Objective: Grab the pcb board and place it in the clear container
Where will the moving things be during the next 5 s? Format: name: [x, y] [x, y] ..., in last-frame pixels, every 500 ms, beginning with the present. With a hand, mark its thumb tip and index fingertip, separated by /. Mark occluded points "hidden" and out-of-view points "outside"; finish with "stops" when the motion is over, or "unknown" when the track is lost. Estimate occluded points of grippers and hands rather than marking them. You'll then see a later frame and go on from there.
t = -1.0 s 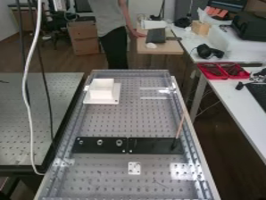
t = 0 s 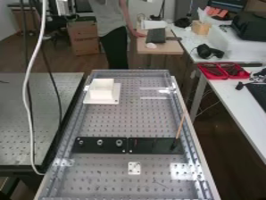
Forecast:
five-fingered robot hand: outside [137, 19]/[168, 15] [127, 67]/[159, 70] [129, 92]/[151, 94] [132, 117]/[144, 117] [137, 128]/[145, 128] [142, 131]/[148, 130] [140, 133]/[147, 132] [138, 135]/[145, 135] [138, 140]/[144, 140] [137, 142]/[143, 143]
human hand in black glove on the left: outside outside [126, 10]/[133, 12] [128, 18]/[134, 20] [130, 27]/[136, 28] [133, 31]/[137, 32] [134, 32]/[138, 33] [134, 33]/[138, 35] [133, 35]/[137, 36] [133, 36]/[136, 37] [133, 37]/[137, 38]

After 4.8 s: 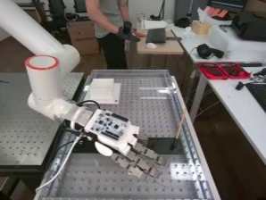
five-fingered robot hand: [137, 142]/[144, 142] [136, 143]/[143, 143] [136, 143]/[142, 143] [138, 133]/[144, 133] [138, 86]/[145, 85] [141, 79]/[151, 78] [144, 73]/[157, 72] [147, 67]/[163, 65] [150, 61]/[169, 59] [142, 45]/[168, 44] [126, 28]/[163, 23]
human hand in black glove on the left: [133, 37]/[137, 38] [133, 37]/[137, 38] [133, 37]/[137, 38] [134, 30]/[138, 31] [134, 15]/[138, 14] [134, 12]/[139, 12] [134, 9]/[140, 9] [134, 7]/[140, 6] [134, 4]/[141, 4] outside outside
bare human hand on the right: [137, 37]/[146, 36] [137, 37]/[146, 36] [137, 37]/[146, 36] [137, 37]/[146, 36] [137, 37]/[146, 36] [139, 37]/[148, 36] [141, 37]/[150, 36] [143, 36]/[152, 36] [145, 36]/[154, 36] outside outside

